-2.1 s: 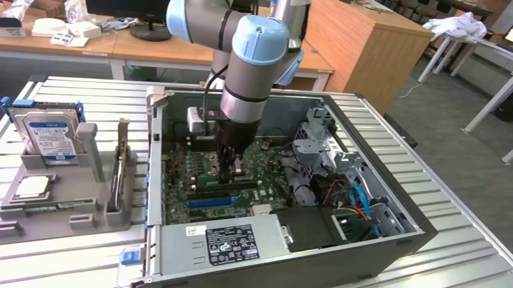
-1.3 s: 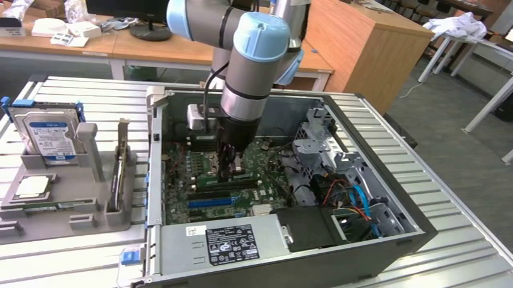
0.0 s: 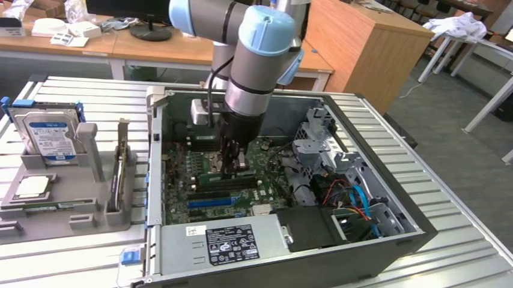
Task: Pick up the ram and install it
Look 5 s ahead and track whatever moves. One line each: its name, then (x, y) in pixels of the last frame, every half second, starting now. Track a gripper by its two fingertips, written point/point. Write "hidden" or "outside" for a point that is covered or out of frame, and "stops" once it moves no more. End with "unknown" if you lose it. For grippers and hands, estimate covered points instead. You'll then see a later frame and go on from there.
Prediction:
green RAM stick: (227, 177) (224, 175) (221, 174) (217, 174) (216, 175) (219, 175) (221, 175) (224, 176) stops
black gripper: (226, 179)/(226, 174) (224, 178)/(224, 173) (220, 177)/(221, 172) (216, 177)/(217, 173) (215, 178)/(216, 173) (218, 178)/(219, 173) (221, 178)/(221, 173) (223, 178)/(224, 173) stops

